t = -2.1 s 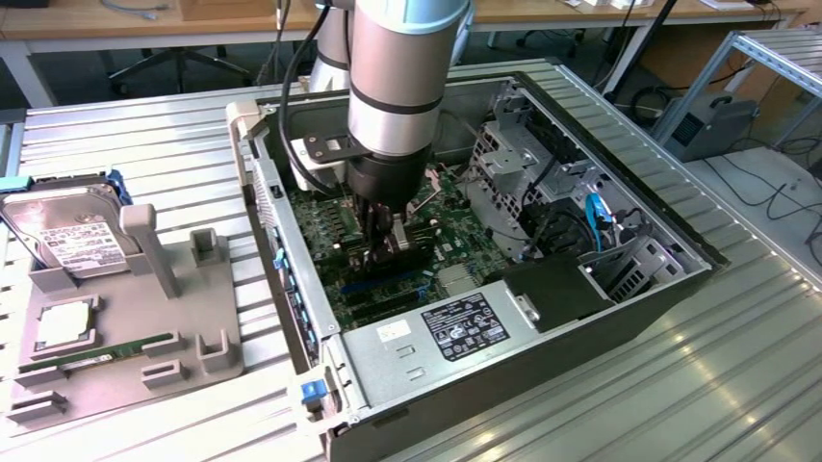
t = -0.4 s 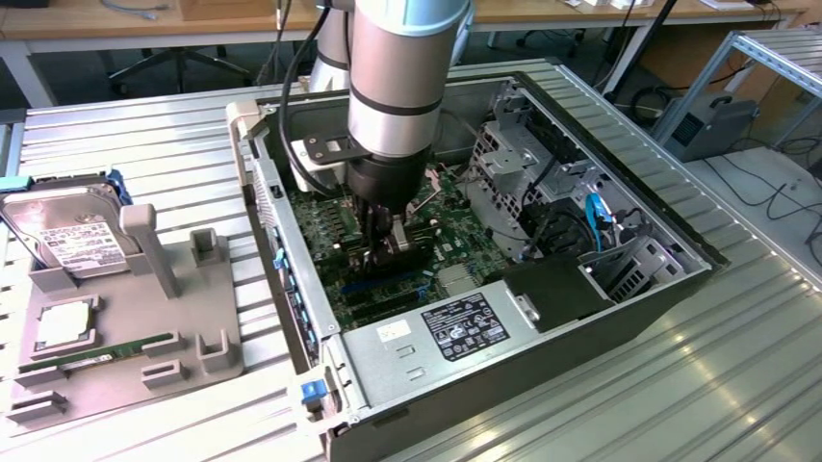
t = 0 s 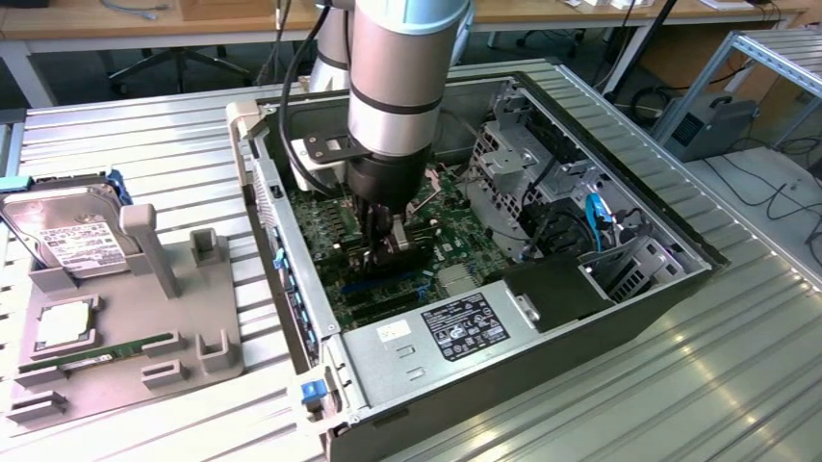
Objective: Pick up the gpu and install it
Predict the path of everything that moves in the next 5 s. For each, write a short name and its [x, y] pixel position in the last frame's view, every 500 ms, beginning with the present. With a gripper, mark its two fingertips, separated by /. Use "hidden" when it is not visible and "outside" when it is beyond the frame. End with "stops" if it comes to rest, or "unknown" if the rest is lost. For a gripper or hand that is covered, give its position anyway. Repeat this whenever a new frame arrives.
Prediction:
gripper: [370, 251]/[377, 267] [371, 241]/[378, 257] [373, 237]/[380, 253] [388, 239]/[391, 244] [400, 239]/[400, 239] [400, 238]/[400, 239] [400, 238]/[400, 239] [386, 242]/[386, 243] [376, 243]/[376, 244] [367, 243]/[367, 243] [364, 245]/[364, 245]

